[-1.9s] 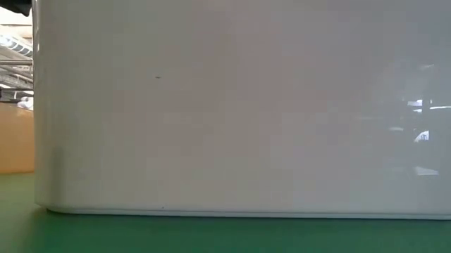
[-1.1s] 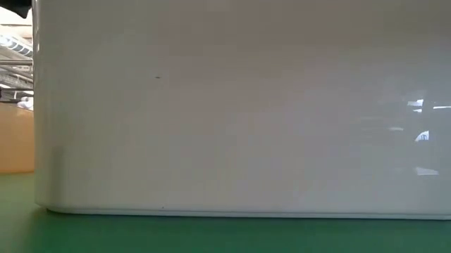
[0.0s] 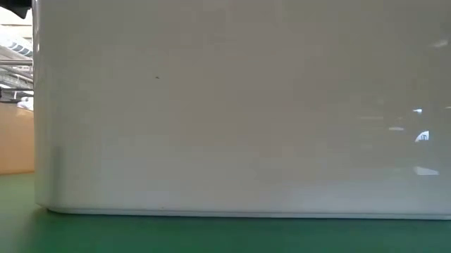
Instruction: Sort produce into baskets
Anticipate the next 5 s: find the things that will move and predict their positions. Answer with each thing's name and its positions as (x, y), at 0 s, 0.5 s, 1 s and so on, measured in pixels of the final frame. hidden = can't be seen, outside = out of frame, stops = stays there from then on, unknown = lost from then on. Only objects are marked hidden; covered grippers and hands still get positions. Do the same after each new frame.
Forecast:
off-white mushroom: hidden hidden hidden hidden hidden (6, 52) (8, 86) hidden hidden hidden hidden

